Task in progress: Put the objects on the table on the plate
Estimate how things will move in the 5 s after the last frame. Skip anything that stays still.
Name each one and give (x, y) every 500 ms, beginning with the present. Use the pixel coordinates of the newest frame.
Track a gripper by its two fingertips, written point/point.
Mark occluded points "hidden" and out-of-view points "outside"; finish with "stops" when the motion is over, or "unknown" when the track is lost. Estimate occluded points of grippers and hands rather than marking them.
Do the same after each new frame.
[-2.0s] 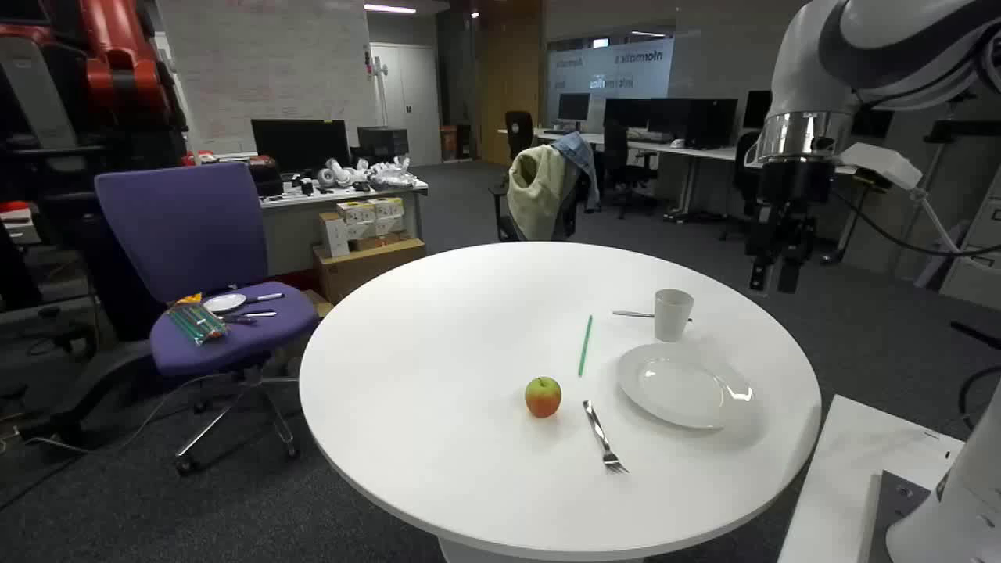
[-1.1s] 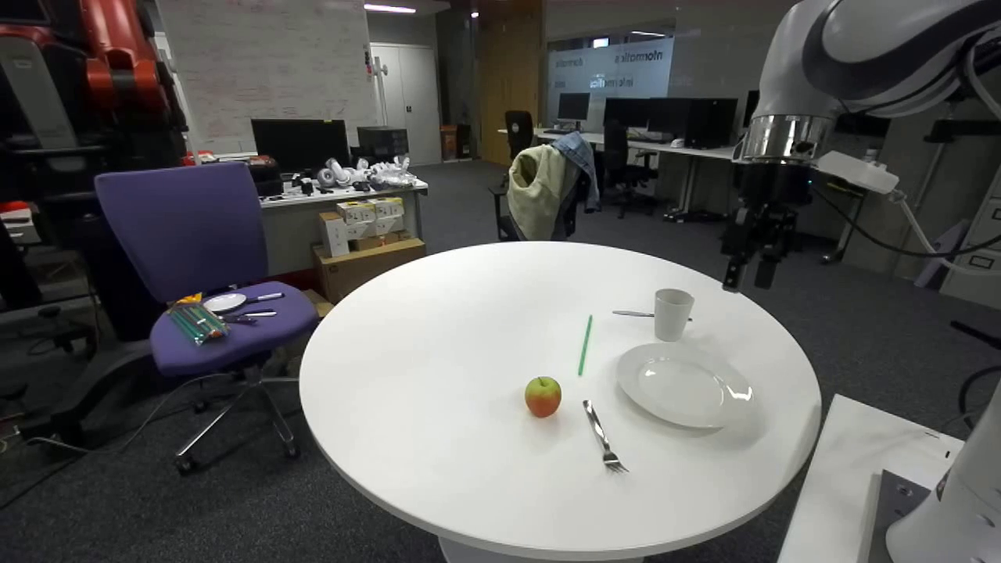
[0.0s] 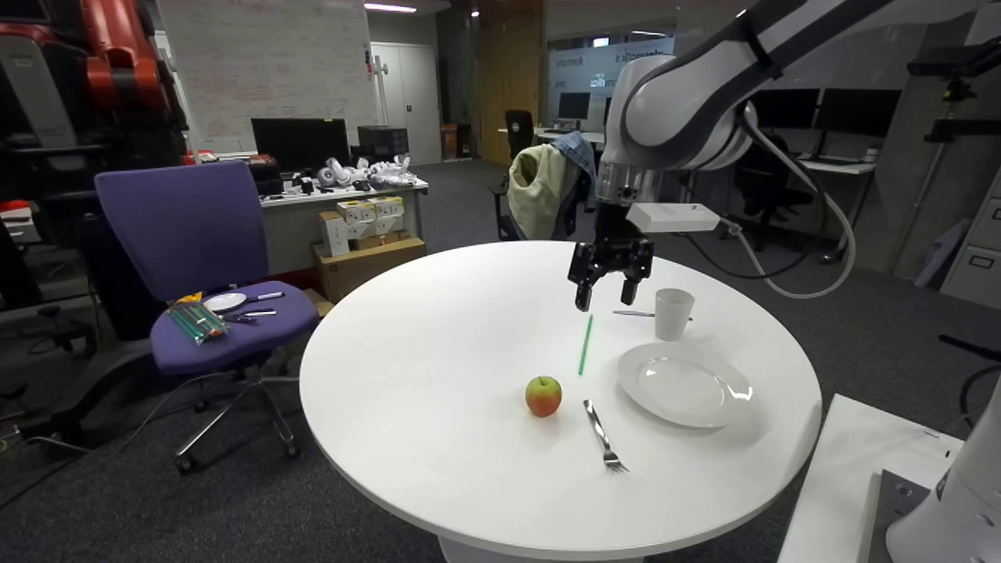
gripper: (624, 303)/(584, 310) (603, 312)/(563, 319) (597, 318)/(560, 330) (597, 319)/(560, 331) (600, 322)/(562, 334) (579, 342)/(543, 357) (561, 355)/(525, 375) (555, 361)/(521, 382) (551, 367)/(518, 390) (553, 371)/(520, 394) (556, 377)/(523, 400)

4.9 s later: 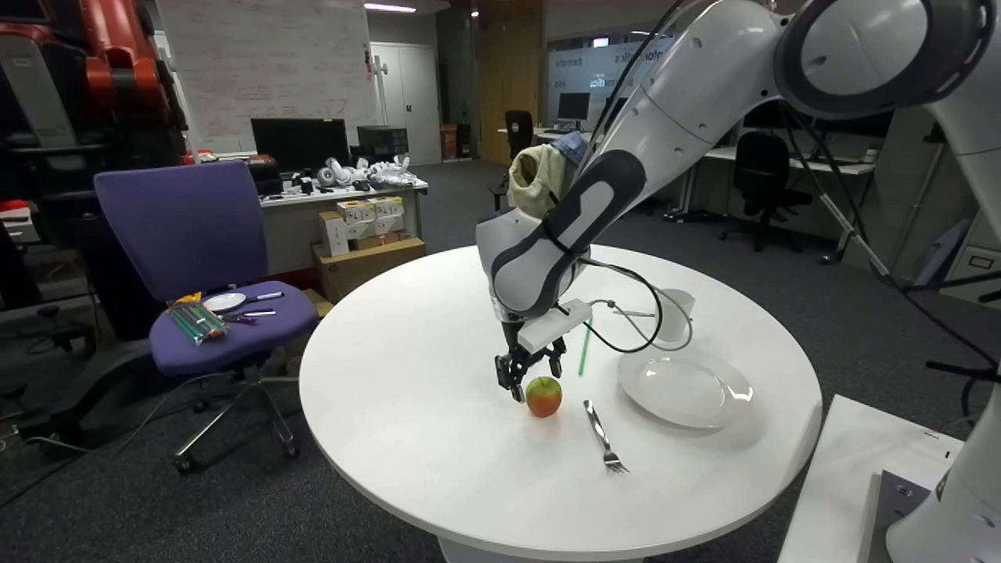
red and green apple: (543, 397) (543, 397) (543, 397) (543, 397) (543, 397) (544, 397) (548, 397) (553, 385) (571, 374) (595, 366) (619, 357)
gripper: (555, 376)/(523, 399) (558, 381)/(525, 405) (559, 385)/(527, 409) (560, 385)/(527, 410) (559, 387)/(528, 410) (557, 391)/(532, 410) (559, 391)/(534, 410) (567, 384)/(541, 402) (575, 364)/(548, 381) (595, 362)/(568, 378) (627, 358)/(601, 374)

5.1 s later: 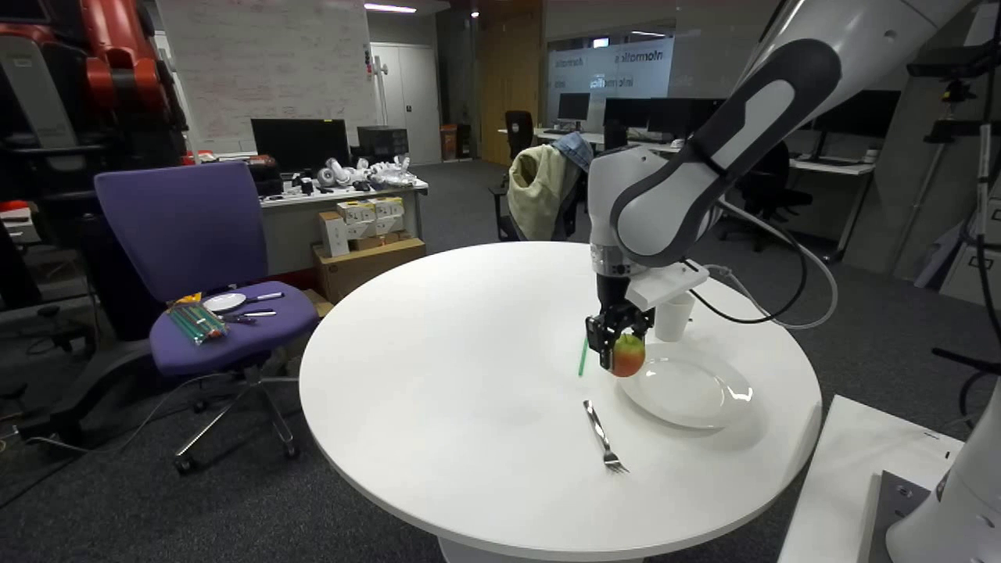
red and green apple: (626, 355) (646, 337) (655, 340) (660, 348) (665, 356) (670, 360) (674, 365) (679, 370) stops
gripper: (635, 353)/(608, 368) (657, 334)/(630, 346) (673, 340)/(644, 351) (679, 352)/(649, 363) (678, 355)/(649, 366) (680, 360)/(651, 371) (688, 363)/(659, 374) (694, 368)/(664, 379) stops

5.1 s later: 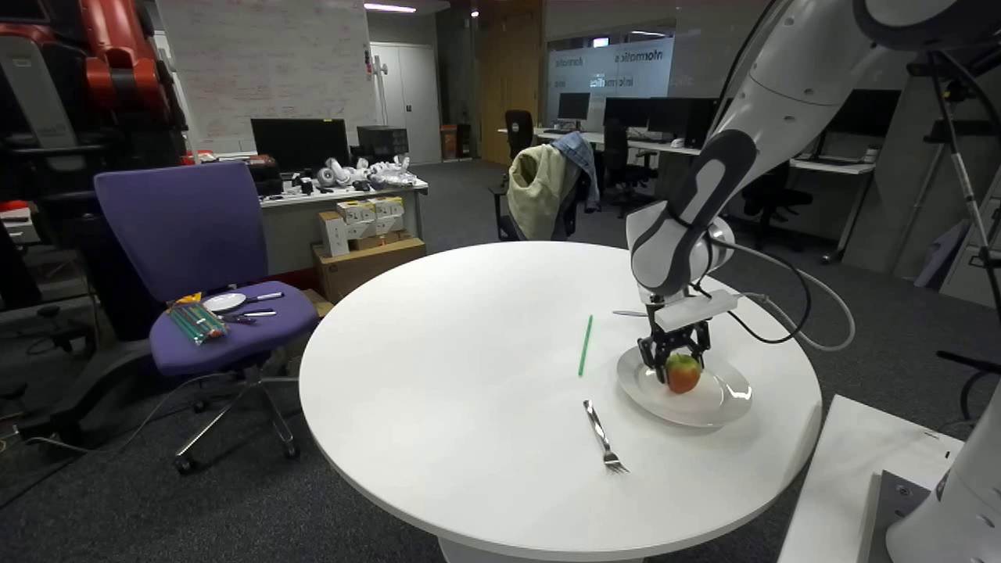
red and green apple: (682, 374) (680, 372) (674, 373) (667, 373) (668, 379) (688, 394) (693, 394) (680, 390) (693, 394) stops
gripper: (696, 371)/(667, 382) (695, 370)/(666, 381) (695, 365)/(661, 378) (693, 361)/(655, 375) (655, 343)/(617, 355) (628, 323)/(590, 335) (634, 326)/(594, 337) (678, 347)/(631, 358) (695, 366)/(647, 377) (701, 363)/(655, 374) (670, 376)/(623, 375)

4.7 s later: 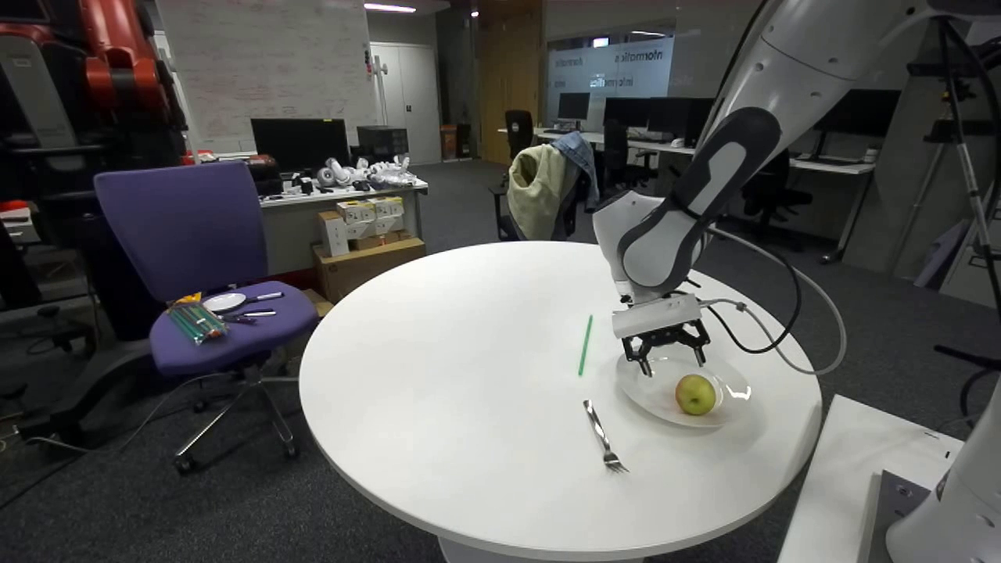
gripper: (698, 364)/(651, 374) (662, 382)/(615, 378) (652, 380)/(605, 374) (671, 371)/(620, 365) (700, 383)/(647, 379) (718, 388)/(665, 384) (709, 387)/(658, 385) (711, 388)/(661, 388) (728, 388)/(676, 393) stops

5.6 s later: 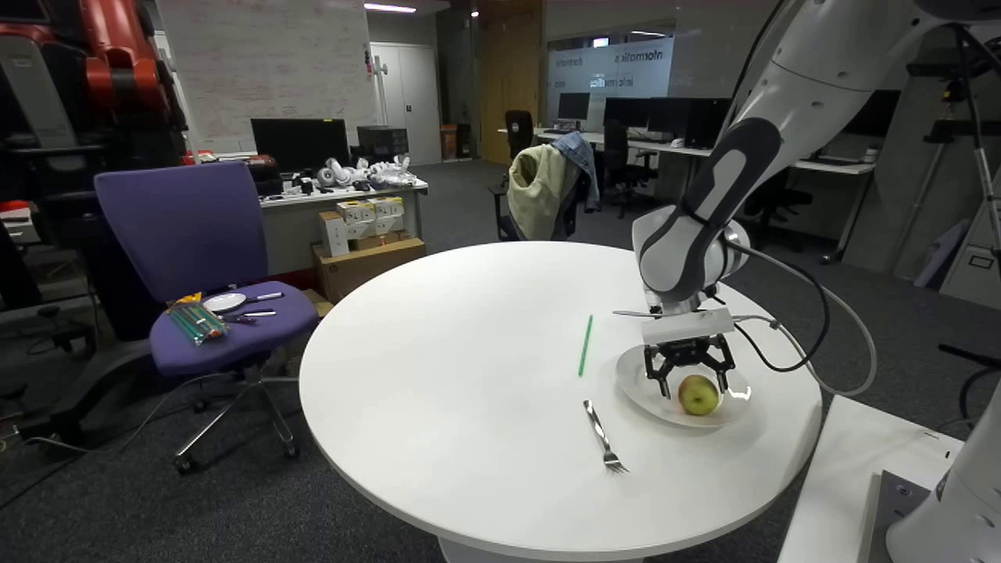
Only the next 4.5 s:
red and green apple: (699, 396) (693, 393) (673, 393) (658, 391) (647, 388) (647, 377) (651, 365) (653, 367) (649, 366) (643, 349)
gripper: (720, 391)/(670, 396) (713, 393)/(676, 397) (696, 396)/(658, 394) (680, 396)/(643, 389) (667, 396)/(632, 382) (665, 390)/(631, 373) (672, 375)/(639, 356) (670, 377)/(638, 357) (671, 383)/(641, 362) (652, 356)/(632, 333)

